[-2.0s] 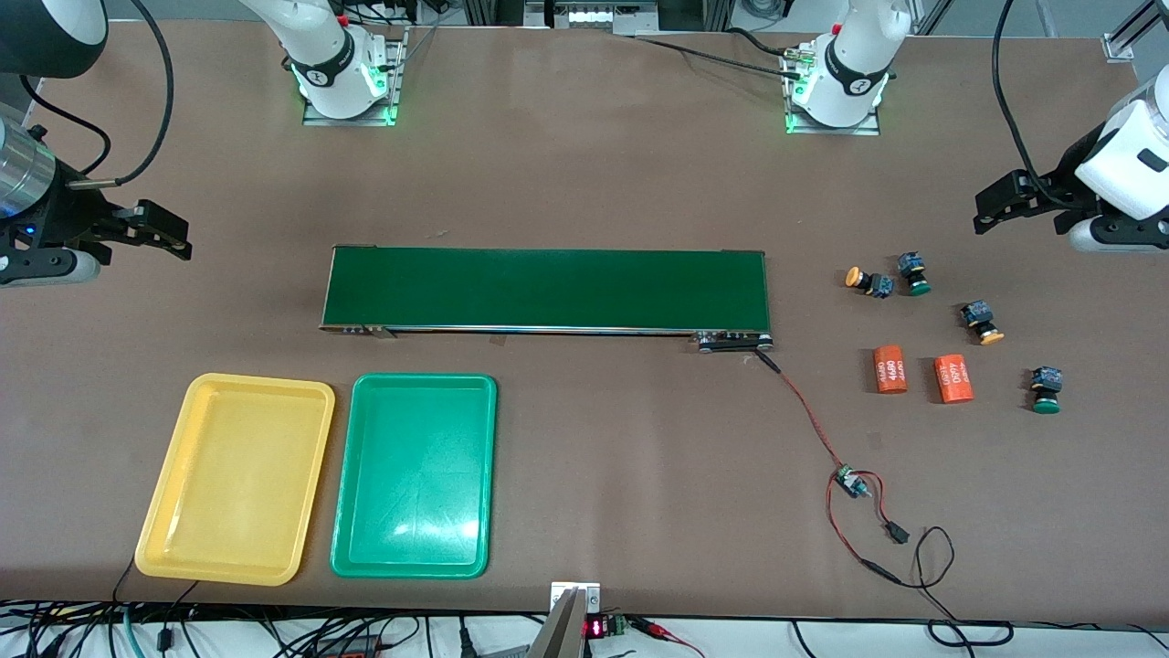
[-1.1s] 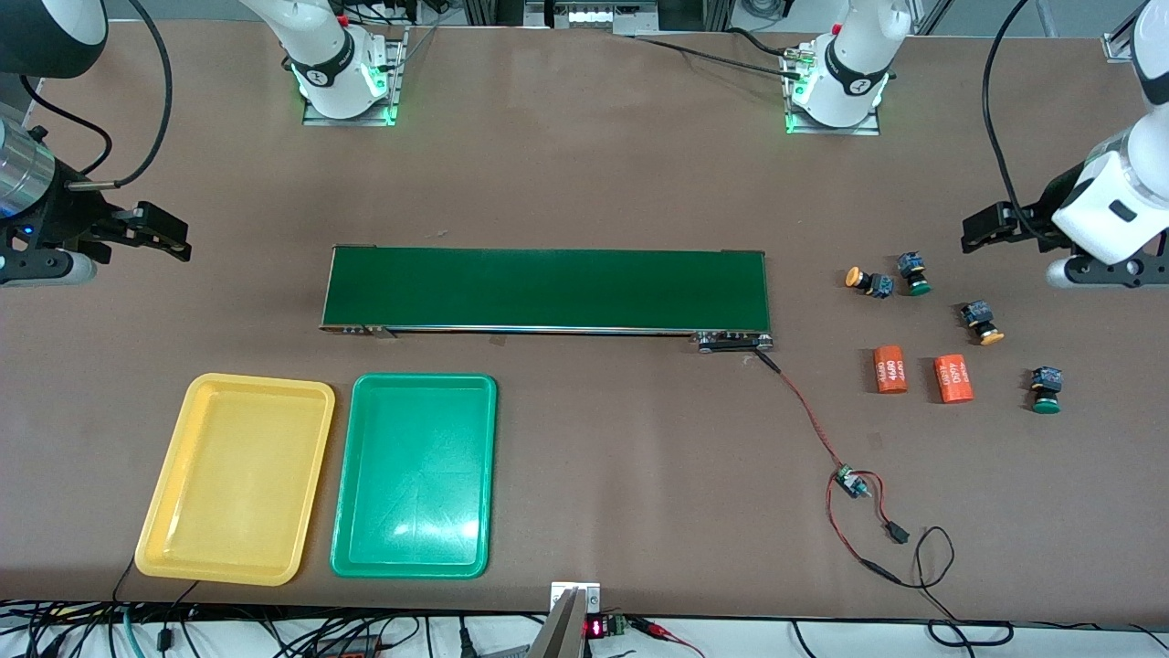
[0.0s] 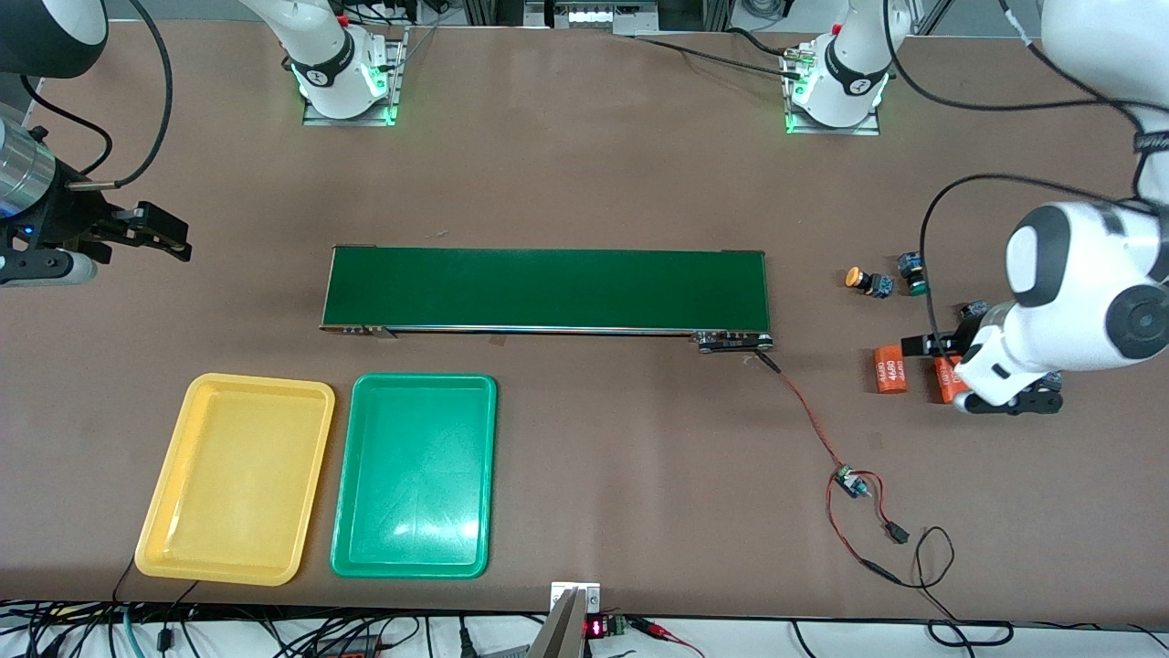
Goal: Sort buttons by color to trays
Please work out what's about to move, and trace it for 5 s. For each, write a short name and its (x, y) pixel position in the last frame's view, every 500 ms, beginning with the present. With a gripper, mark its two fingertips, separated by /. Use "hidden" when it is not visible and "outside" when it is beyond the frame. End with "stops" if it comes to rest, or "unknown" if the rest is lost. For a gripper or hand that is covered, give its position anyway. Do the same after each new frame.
orange cylinder: (889, 369) (889, 369) (889, 369) (872, 353) (840, 324) hidden (711, 281) (708, 281) (703, 281) (694, 289) (684, 287)
robot's left gripper: (906, 348)/(959, 346) (884, 363)/(930, 363) (875, 360)/(904, 361) (865, 341)/(890, 345) (805, 285)/(829, 297) (754, 267)/(766, 291) (739, 267)/(742, 293) (734, 256)/(735, 299) (755, 248)/(787, 291) (797, 268)/(844, 295) (850, 260)/(895, 287)

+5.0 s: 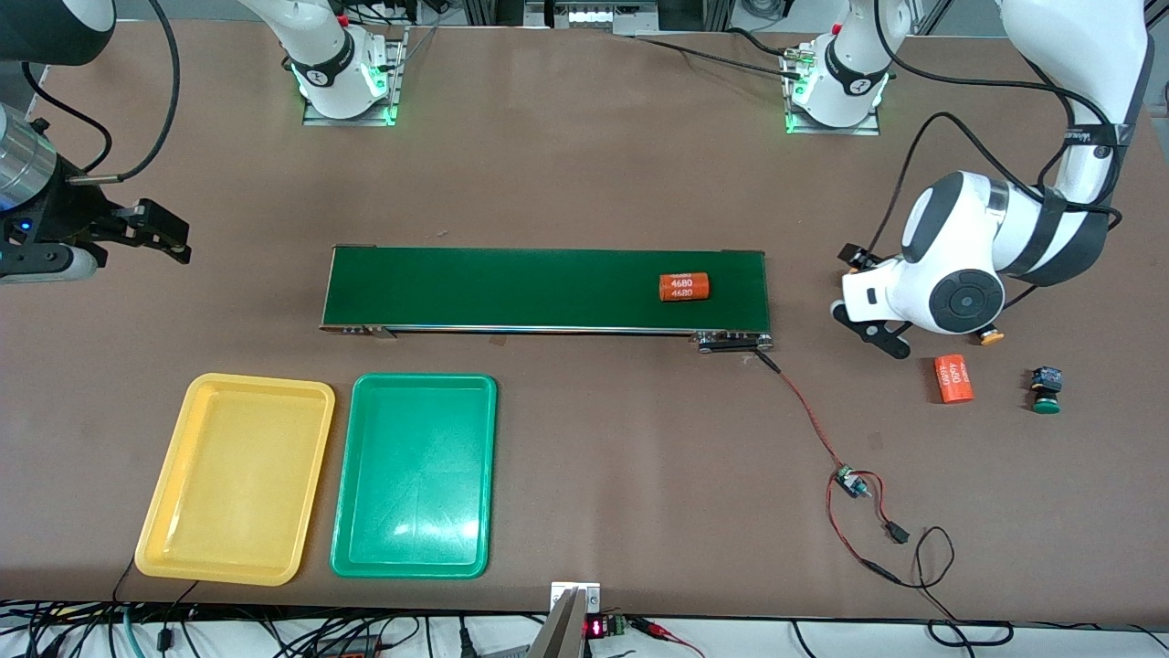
orange cylinder: (683, 287) (673, 283) (661, 281) (650, 281) (638, 281) (626, 281) (614, 281) (600, 281) (589, 281) (578, 281) (565, 281)
yellow push button: hidden hidden hidden (870, 281) (870, 281) (867, 285) (864, 289) hidden hidden (707, 280) hidden
robot's left gripper: (854, 259)/(899, 287) (872, 245)/(906, 285) (878, 260)/(885, 309) (891, 263)/(884, 309) (878, 275)/(872, 304) (874, 282)/(870, 302) (860, 278)/(861, 300) (814, 265)/(826, 284) (766, 259)/(787, 269) (717, 259)/(739, 263) (699, 278)/(720, 279)

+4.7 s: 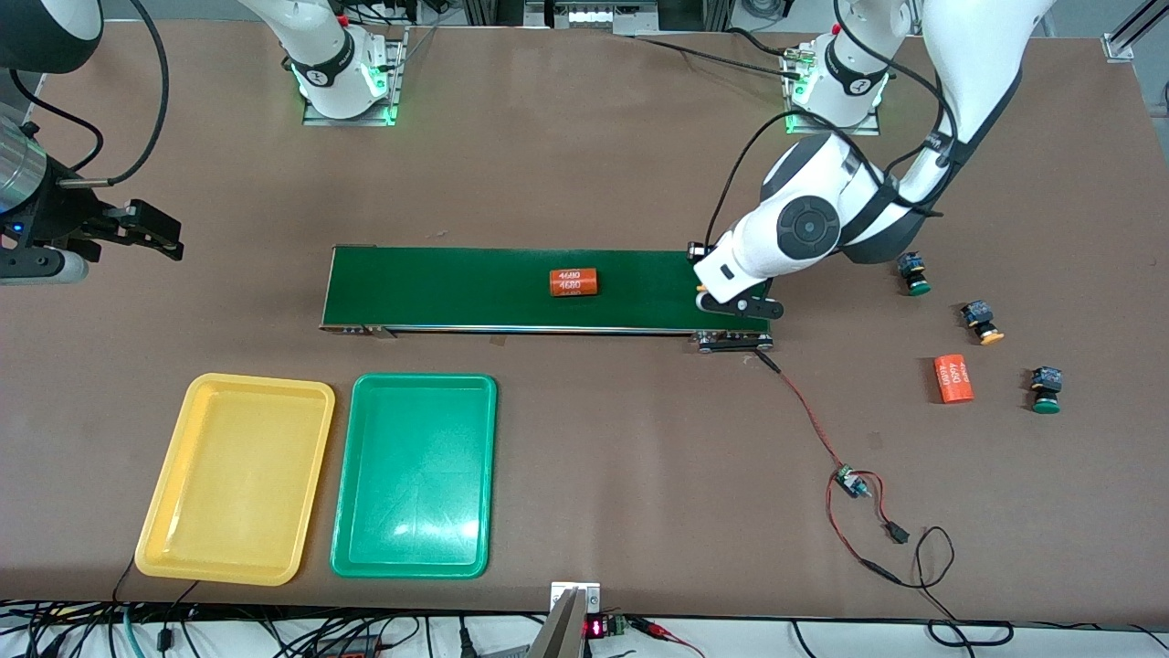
orange cylinder: (574, 281) (561, 281) (549, 281) (537, 281) (525, 281) (513, 281) (501, 281) (489, 280) (478, 280) (466, 280) (454, 280)
yellow push button: (707, 280) hidden hidden hidden (671, 285) (660, 285) (649, 285) (636, 285) (626, 285) (614, 285) (602, 285)
green push button: (913, 274) (913, 274) (913, 274) (913, 274) (913, 274) (913, 274) (913, 274) (890, 286) (782, 284) (746, 285) (725, 287)
robot's left gripper: (702, 261)/(724, 264) (696, 277)/(719, 279) (716, 286)/(767, 284) (850, 321)/(904, 308) (897, 287)/(948, 280) (895, 265)/(941, 262) (897, 266)/(918, 265) (885, 276)/(902, 276) (764, 271)/(780, 273) (730, 274)/(747, 275) (735, 279)/(774, 283)
robot's right gripper: (102, 255)/(177, 254) (102, 254)/(178, 252) (120, 263)/(193, 260) (123, 244)/(197, 240) (156, 232)/(224, 226) (211, 206)/(274, 201) (313, 190)/(375, 191) (373, 198)/(432, 199) (410, 211)/(464, 212) (418, 221)/(471, 222) (417, 223)/(470, 223)

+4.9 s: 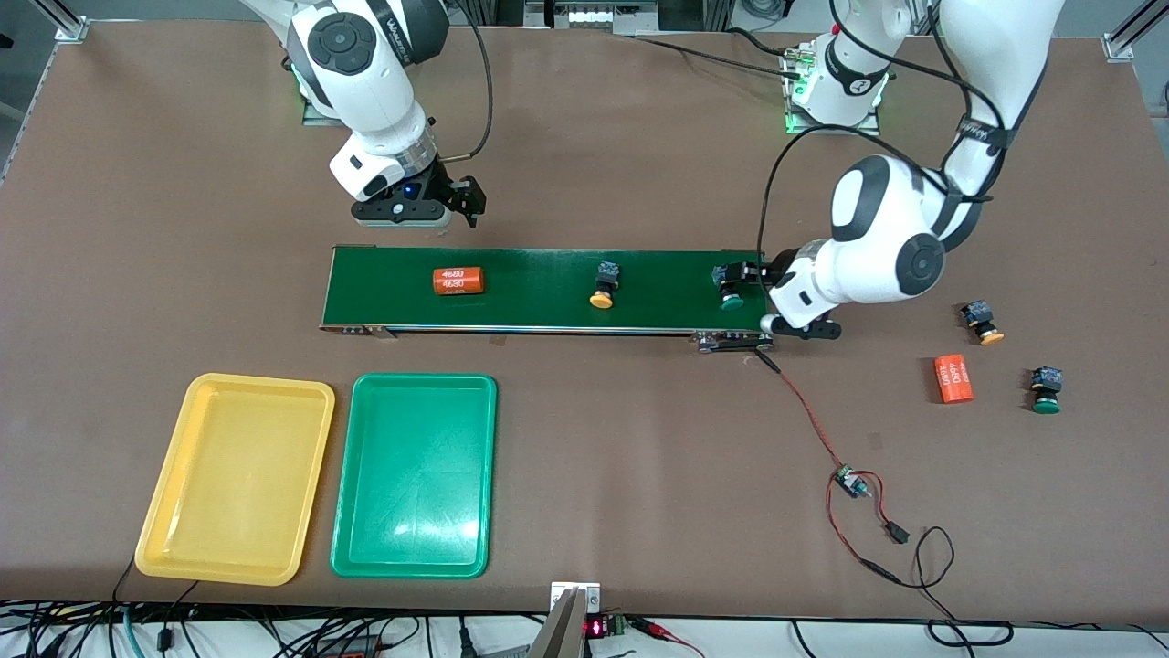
orange cylinder: (457, 280) (446, 280) (434, 280) (422, 280) (412, 280) (398, 280) (387, 280) (375, 278) (364, 278) (353, 278) (338, 288)
orange cylinder: (952, 378) (952, 378) (952, 378) (952, 378) (952, 378) (952, 378) hidden (811, 325) (773, 305) (729, 282) (711, 277)
yellow push button: (605, 285) (594, 285) (582, 285) (570, 285) (558, 285) (544, 284) (533, 283) (521, 283) (510, 283) hidden hidden
green push button: (727, 287) (716, 287) (704, 286) (692, 285) (680, 285) (668, 285) (656, 285) (645, 285) (635, 285) (623, 285) (611, 285)
robot's left gripper: (728, 276)/(760, 280) (835, 301)/(885, 305) (917, 345)/(974, 351) (927, 364)/(981, 366) (923, 371)/(969, 374) (936, 373)/(964, 375) (875, 346)/(903, 354) (814, 320)/(835, 339) (785, 293)/(789, 320) (733, 264)/(733, 290) (748, 263)/(751, 312)
robot's right gripper: (417, 223)/(470, 223) (421, 226)/(475, 226) (442, 234)/(495, 230) (471, 241)/(522, 240) (479, 246)/(530, 249) (482, 250)/(533, 253) (484, 257)/(534, 260) (484, 262)/(532, 269) (481, 266)/(528, 274) (488, 269)/(521, 275) (485, 286)/(505, 290)

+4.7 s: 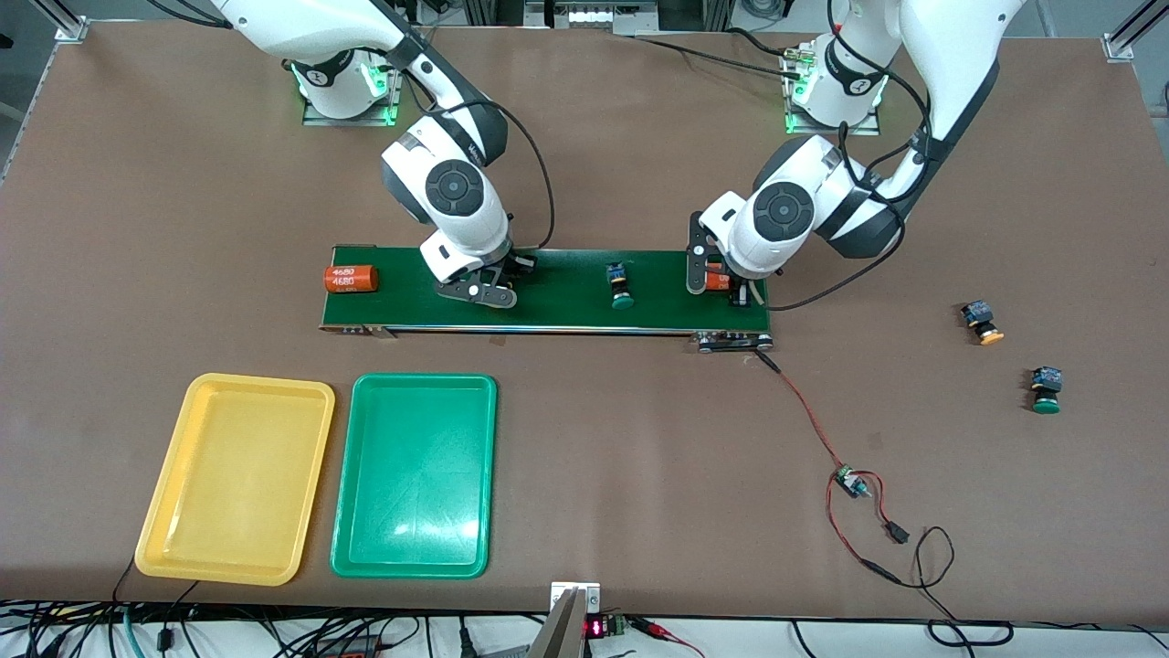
orange cylinder: (349, 278) (332, 292) (316, 307) (300, 322) (294, 323) (289, 325) (287, 325) (287, 325) (287, 325) hidden hidden
orange cylinder: (718, 278) (708, 277) (698, 277) (689, 276) (677, 276) (666, 276) (655, 276) (644, 276) (633, 276) (621, 278) (609, 282)
yellow push button: hidden hidden hidden (270, 384) (252, 409) (234, 435) (237, 448) stops
green push button: (619, 285) (608, 285) (596, 285) (585, 285) (573, 284) (562, 284) (550, 283) (539, 283) (528, 283) (516, 283) (505, 283)
yellow push button: (983, 322) (983, 322) (983, 322) (983, 322) (983, 322) (983, 322) (983, 321) (958, 318) (863, 310) (772, 297) (723, 287)
robot's left gripper: (732, 262)/(731, 292) (774, 272)/(781, 321) (879, 300)/(906, 345) (972, 310)/(1020, 344) (975, 301)/(1027, 307) (958, 322)/(1002, 320) (965, 322)/(987, 321) (955, 312)/(975, 313) (856, 309)/(875, 312) (738, 286)/(755, 292) (715, 279)/(742, 289)
robot's right gripper: (492, 273)/(514, 277) (482, 287)/(503, 292) (406, 328)/(430, 330) (260, 368)/(286, 362) (201, 407)/(228, 400) (207, 432)/(232, 426) (232, 440)/(255, 434) (217, 442)/(264, 430) (241, 393)/(295, 386) (300, 345)/(354, 337) (359, 307)/(415, 300)

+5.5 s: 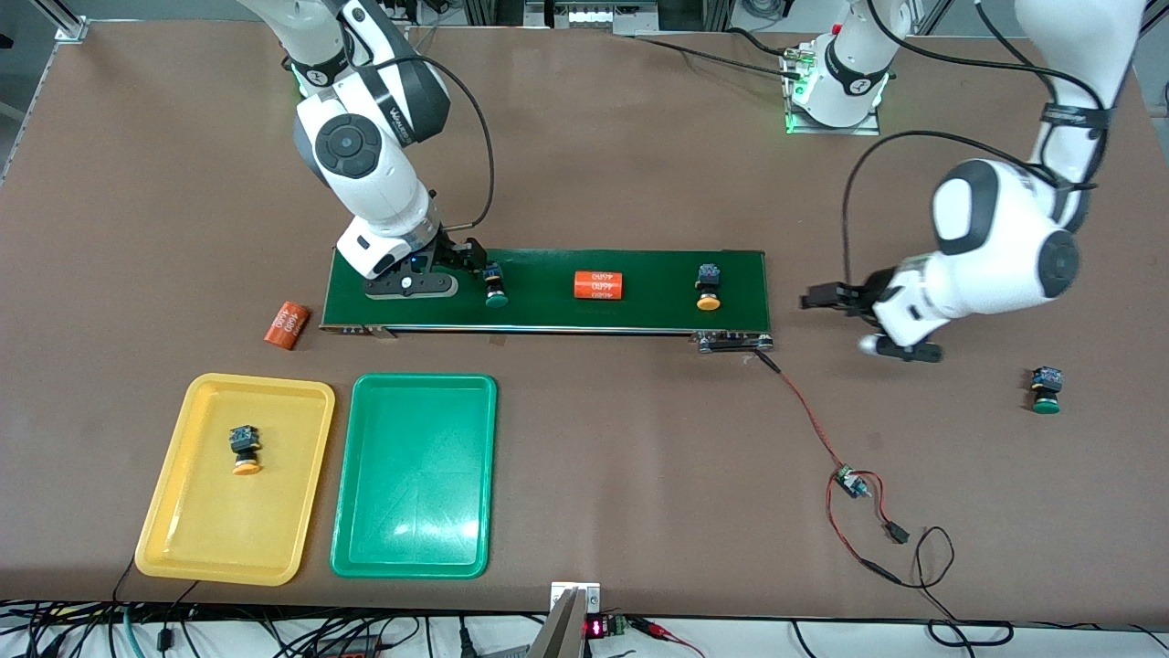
orange cylinder: (597, 285) (587, 283) (576, 283) (565, 283) (554, 283) (544, 283) (533, 283) (522, 282) (511, 281) (499, 281) (488, 281)
green push button: (493, 283) (483, 283) (473, 283) (466, 283) hidden hidden hidden hidden (403, 419) (411, 436) (413, 442)
yellow push button: (707, 287) (696, 287) (685, 287) (675, 287) (665, 287) (655, 287) (644, 287) (632, 287) (621, 287) (610, 287) (598, 286)
green push button: (1045, 389) (1045, 389) (1045, 389) (1045, 389) (1045, 389) (1045, 389) (1034, 383) (1018, 375) (954, 351) (834, 312) (752, 291)
robot's left gripper: (800, 303)/(842, 310) (910, 310)/(961, 318) (975, 331)/(1033, 347) (1003, 353)/(1059, 366) (1013, 360)/(1069, 370) (1019, 368)/(1073, 382) (1010, 373)/(1056, 385) (1017, 380)/(1040, 387) (951, 337)/(972, 343) (816, 308)/(837, 314) (729, 277)/(749, 283)
robot's right gripper: (419, 278)/(471, 276) (434, 267)/(484, 269) (429, 277)/(480, 273) (433, 278)/(482, 272) (435, 281)/(469, 277) (430, 293)/(448, 291) (405, 329)/(426, 328) (379, 388)/(399, 386) (397, 425)/(415, 423) (394, 438)/(421, 436) (381, 434)/(430, 429)

